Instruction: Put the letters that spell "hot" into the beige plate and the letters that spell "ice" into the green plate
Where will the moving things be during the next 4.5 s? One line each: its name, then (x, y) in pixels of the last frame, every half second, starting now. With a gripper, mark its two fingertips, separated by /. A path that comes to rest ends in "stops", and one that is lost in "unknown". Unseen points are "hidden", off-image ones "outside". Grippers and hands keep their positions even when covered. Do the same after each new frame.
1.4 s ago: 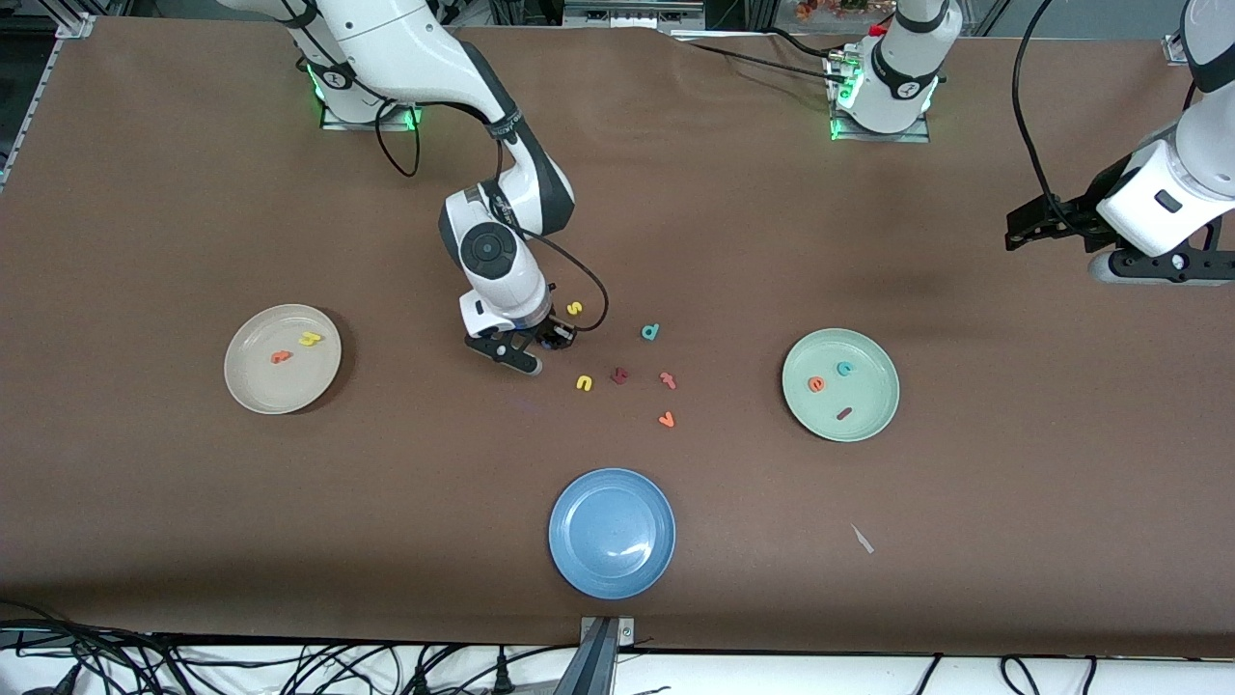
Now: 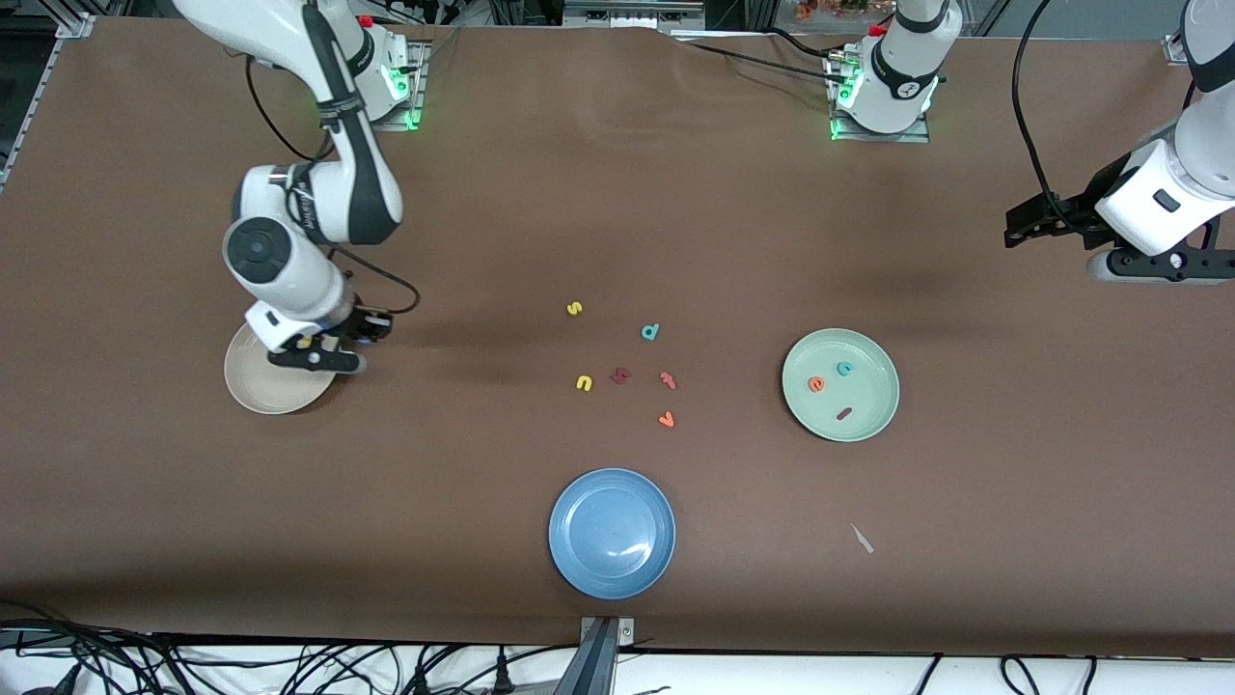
small blue letter: (380, 324) (306, 333) (289, 346) stops
robot's right gripper: (353, 335)/(369, 336) (277, 327)/(293, 327) (249, 333)/(293, 332) (261, 321)/(315, 325) (244, 302)/(305, 305) (158, 226)/(229, 229) (121, 213)/(194, 217) (125, 224)/(198, 229) stops

